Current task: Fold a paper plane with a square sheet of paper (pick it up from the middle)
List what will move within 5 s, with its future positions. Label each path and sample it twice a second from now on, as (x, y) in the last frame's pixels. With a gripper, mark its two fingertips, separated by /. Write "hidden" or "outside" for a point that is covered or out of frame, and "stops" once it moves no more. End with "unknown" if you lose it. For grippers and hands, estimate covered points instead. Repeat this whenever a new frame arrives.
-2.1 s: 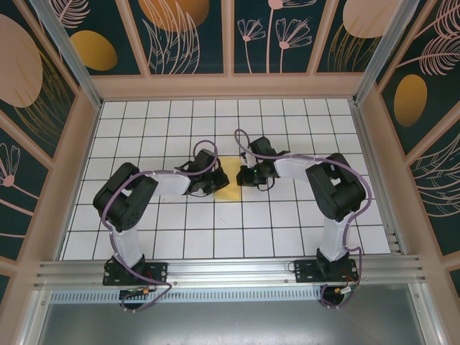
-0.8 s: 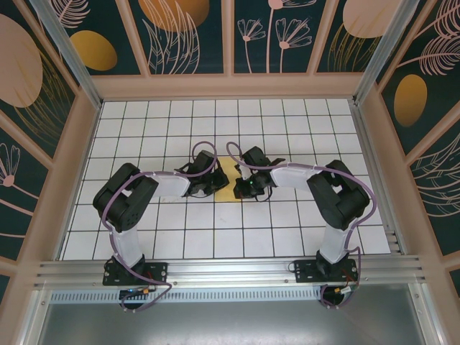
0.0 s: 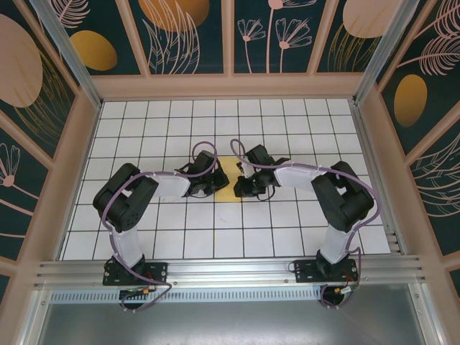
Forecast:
robot's left gripper: (226, 183)/(227, 183) (226, 183)/(227, 183) (225, 183)/(226, 183) (226, 183)/(227, 183) (226, 183)/(227, 183) (226, 183)/(227, 183) (230, 184)/(230, 183) (235, 190)/(235, 190) (234, 193)/(234, 193) (232, 191)/(233, 191) (225, 185)/(226, 185)

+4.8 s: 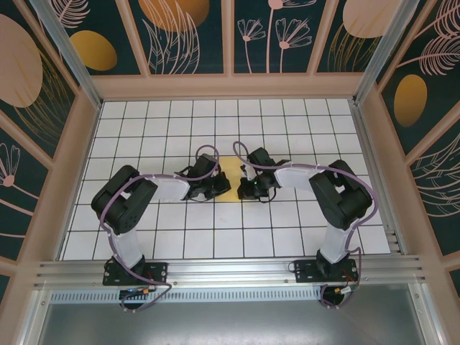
robot's left gripper: (228, 187)/(228, 187) (219, 180)/(219, 179) (208, 165)/(208, 165) (225, 179)/(226, 179) (227, 180)/(228, 180) (228, 180)/(228, 180) (227, 181)/(228, 180) (228, 180)/(229, 180) (228, 184)/(228, 184) (226, 182)/(226, 182) (219, 178)/(220, 178)
robot's right gripper: (242, 199)/(242, 199) (241, 198)/(242, 198) (239, 192)/(241, 192) (240, 174)/(242, 175) (238, 178)/(240, 179) (244, 179)/(245, 179) (238, 188)/(238, 188) stops

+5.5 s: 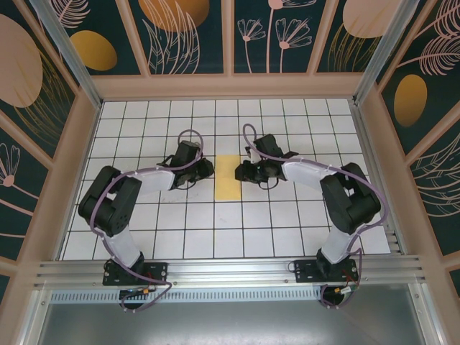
yellow paper: (228, 177) (228, 177) (228, 177) (228, 176) (228, 176) (228, 173) (228, 168) (199, 144) (201, 147) (216, 150) (221, 156)
robot's left gripper: (208, 170)/(212, 169) (217, 178)/(222, 175) (219, 178)/(224, 175) (219, 180)/(224, 177) (222, 182)/(228, 178) (227, 178)/(231, 176) (223, 170)/(224, 170) (204, 141)/(205, 141) (207, 160)/(208, 160) (218, 168)/(221, 169) (224, 152)/(241, 152)
robot's right gripper: (236, 177)/(241, 178) (237, 178)/(243, 179) (236, 178)/(241, 179) (238, 179)/(238, 179) (242, 177)/(242, 178) (241, 177)/(242, 177) (256, 152)/(270, 158) (275, 149)/(290, 157) (287, 150)/(301, 161) (288, 150)/(302, 161) (282, 153)/(293, 161)

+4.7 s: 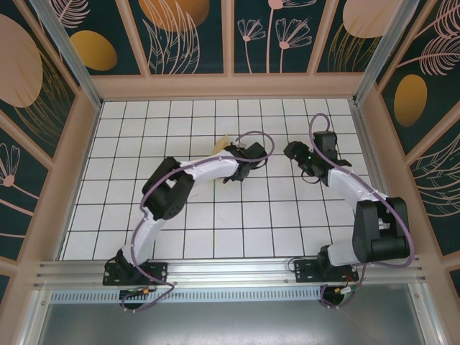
yellow paper: (221, 151) (220, 160) (220, 164) (223, 167) (225, 168) (225, 168) (225, 168) (225, 168) (225, 168) (228, 174) (227, 174)
robot's left gripper: (220, 167)/(229, 170) (199, 152)/(217, 147) (181, 175)/(191, 169) (189, 173)/(195, 170) (215, 176)/(215, 175) (218, 174)/(219, 174) (215, 178)/(216, 178) (215, 178)/(216, 178) (216, 178)/(216, 178) (223, 169)/(224, 168) (221, 175)/(222, 174)
robot's right gripper: (288, 150)/(301, 161) (262, 153)/(270, 157) (210, 164)/(215, 164) (209, 173)/(213, 173) (228, 171)/(233, 172) (237, 172)/(244, 177) (235, 176)/(243, 181) (232, 183)/(239, 186) (232, 183)/(234, 184) (240, 192)/(240, 192) (241, 189)/(241, 190)

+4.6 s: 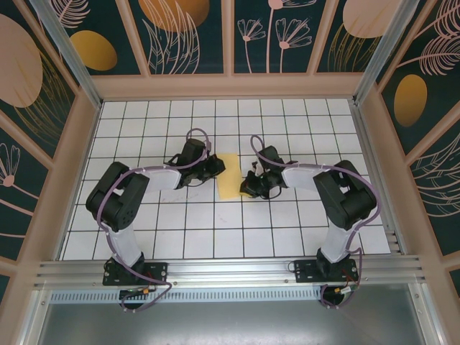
robot's right gripper: (241, 192)/(241, 193) (239, 188)/(239, 188) (230, 179)/(230, 179) (229, 181)/(229, 181) (228, 180)/(229, 181) (226, 180)/(227, 180) stops

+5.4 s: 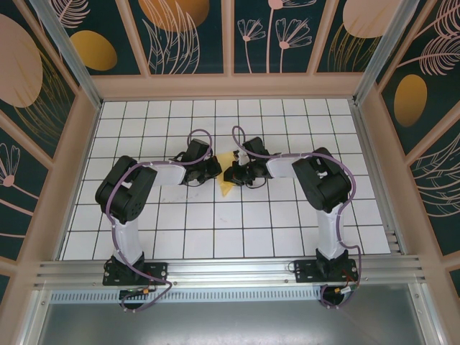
robot's left gripper: (219, 171)/(220, 170) (208, 162)/(210, 161) (217, 169)/(217, 169) (220, 178)/(221, 177) stops
robot's right gripper: (223, 180)/(225, 181) (220, 179)/(225, 181) (225, 181)/(225, 181) (225, 180)/(225, 180) (228, 183)/(228, 183) (225, 189)/(226, 189) (226, 192)/(226, 192) (225, 194)/(225, 194) (225, 197)/(225, 197) (230, 182)/(230, 182) (231, 178)/(232, 178)

